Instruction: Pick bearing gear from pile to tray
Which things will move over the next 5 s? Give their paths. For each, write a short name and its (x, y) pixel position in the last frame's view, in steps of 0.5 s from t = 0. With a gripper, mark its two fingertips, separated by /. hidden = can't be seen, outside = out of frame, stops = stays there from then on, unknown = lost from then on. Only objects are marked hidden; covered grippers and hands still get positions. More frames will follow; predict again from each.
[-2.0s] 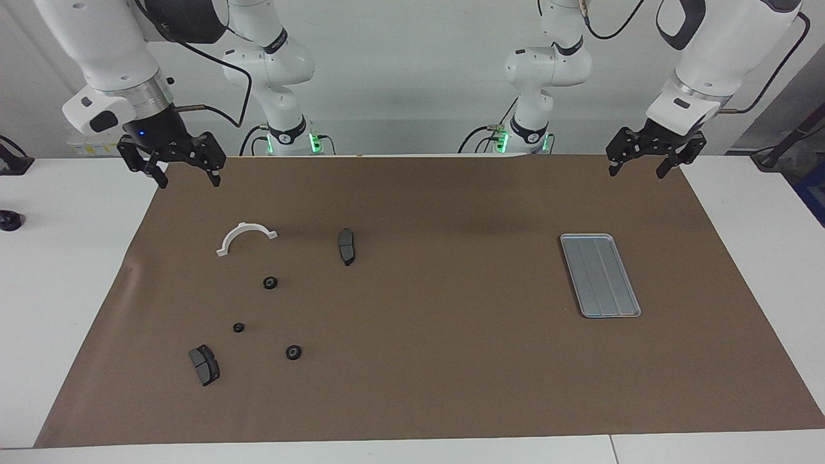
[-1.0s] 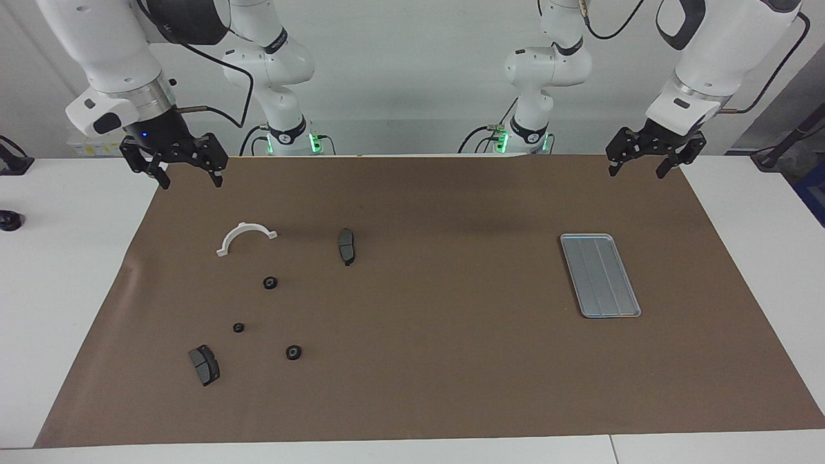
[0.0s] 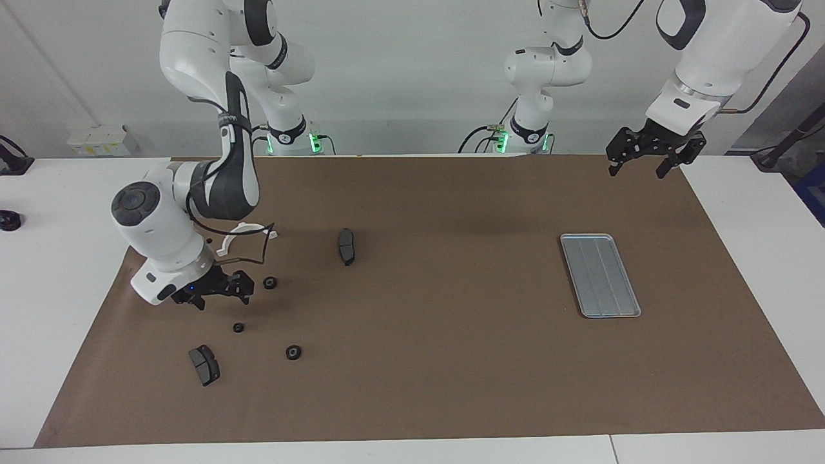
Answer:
small black bearing gear: (239, 327) (239, 327) (239, 327) (239, 327) (239, 327) (251, 325) (327, 311) (387, 288) (440, 269) (457, 261) (459, 265)
robot's left gripper: (617, 171)/(662, 172) (617, 171)/(662, 172) (617, 171)/(662, 172) (617, 171)/(662, 172) (617, 171)/(662, 172) (617, 171)/(662, 172) (617, 171)/(662, 172) (617, 171)/(662, 172) (618, 172)/(663, 173) (612, 199)/(656, 200) (550, 237)/(589, 236)
robot's right gripper: (206, 313)/(247, 308) (215, 330)/(254, 325) (219, 331)/(252, 327) (230, 330)/(246, 328) (233, 330)/(243, 329) (239, 328)/(249, 326) (319, 314)/(329, 313) (397, 283)/(407, 282) (443, 269)/(452, 268) (455, 262)/(464, 259) (444, 263)/(474, 256)

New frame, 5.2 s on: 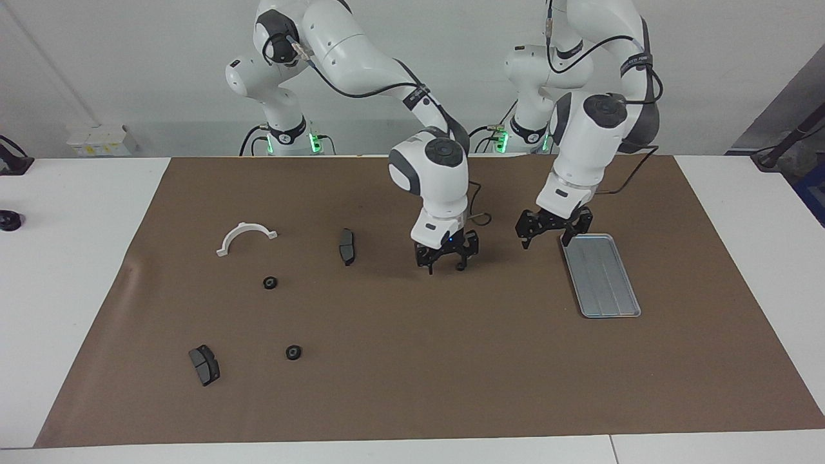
small black bearing gear: (460, 267) (460, 267) (460, 267) (460, 267) (474, 268) (491, 269) (530, 268) (623, 280) (610, 294) stops
black bearing gear: (294, 352) (294, 352) (294, 352) (294, 352) (294, 352) (294, 352) (297, 350) (333, 332) (421, 296) (446, 281) (468, 270)
robot's left gripper: (528, 247)/(565, 244) (465, 254)/(496, 246) (447, 267)/(469, 260) (452, 270)/(467, 265) (457, 270)/(464, 267) (480, 272)/(489, 269) (586, 267)/(595, 264) (619, 285)/(628, 283) (607, 294)/(621, 292) (601, 278)/(637, 274) (554, 275)/(589, 268)
robot's right gripper: (432, 272)/(463, 265) (337, 315)/(373, 308) (271, 345)/(309, 337) (269, 361)/(304, 354) (279, 357)/(309, 351) (284, 355)/(305, 351) (286, 354)/(300, 351) (329, 336)/(343, 332) (423, 294)/(436, 291) (468, 265)/(480, 262) (457, 265)/(486, 259)

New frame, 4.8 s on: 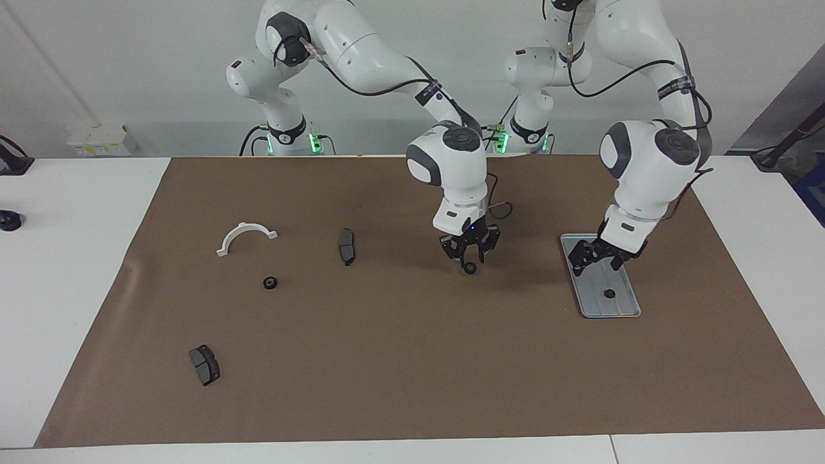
black bearing gear: (469, 268) (467, 272) (467, 272) (467, 272) (468, 273) (526, 268) (581, 264) stops
robot's left gripper: (582, 273)/(617, 268) (521, 277)/(554, 269) (455, 279)/(486, 268) (455, 277)/(475, 269) (463, 278)/(474, 273) (517, 273)/(529, 268) (593, 264)/(606, 261) (587, 263)/(599, 261) (576, 263)/(597, 260) (574, 261)/(609, 256) (550, 250)/(586, 244)
robot's right gripper: (465, 265)/(481, 261) (437, 278)/(473, 272) (320, 322)/(360, 316) (269, 315)/(307, 308) (267, 296)/(302, 289) (255, 289)/(286, 283) (258, 285)/(280, 281) stops

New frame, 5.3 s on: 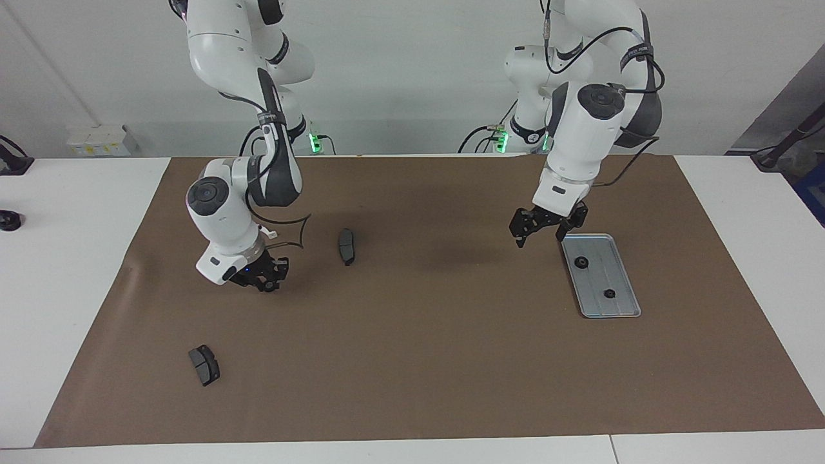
black bearing gear: (269, 286) (328, 281) (380, 285) (452, 284) (478, 282) (478, 289) (478, 289) (478, 289) (478, 289) (478, 289) (510, 283)
robot's left gripper: (523, 245)/(560, 239) (511, 242)/(548, 236) (513, 243)/(550, 237) (514, 245)/(550, 239) (516, 248)/(553, 242) (522, 257)/(558, 250) (468, 287)/(500, 278) (472, 291)/(492, 285) (470, 293)/(489, 287) (472, 291)/(484, 288) (490, 290)/(502, 286)
robot's right gripper: (263, 288)/(276, 286) (322, 284)/(337, 281) (394, 278)/(409, 276) (451, 294)/(465, 291) (469, 280)/(491, 275) (422, 296)/(457, 291) (312, 268)/(352, 262) (242, 217)/(282, 216) (213, 186)/(259, 185) (191, 185)/(241, 179) (187, 186)/(237, 180)

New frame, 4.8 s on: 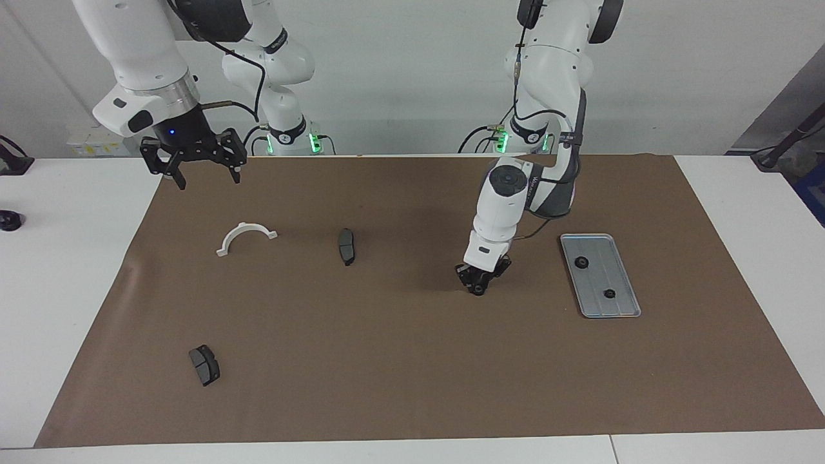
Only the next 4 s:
black bearing gear: (478, 289) (567, 272) (608, 266) (602, 262) stops
robot's left gripper: (475, 291)/(487, 288) (560, 273)/(573, 270) (616, 264)/(628, 262) (602, 261)/(613, 259) (598, 262)/(627, 261) (584, 243)/(621, 245) (583, 212)/(624, 213) (611, 176)/(655, 177) (616, 170)/(658, 171)

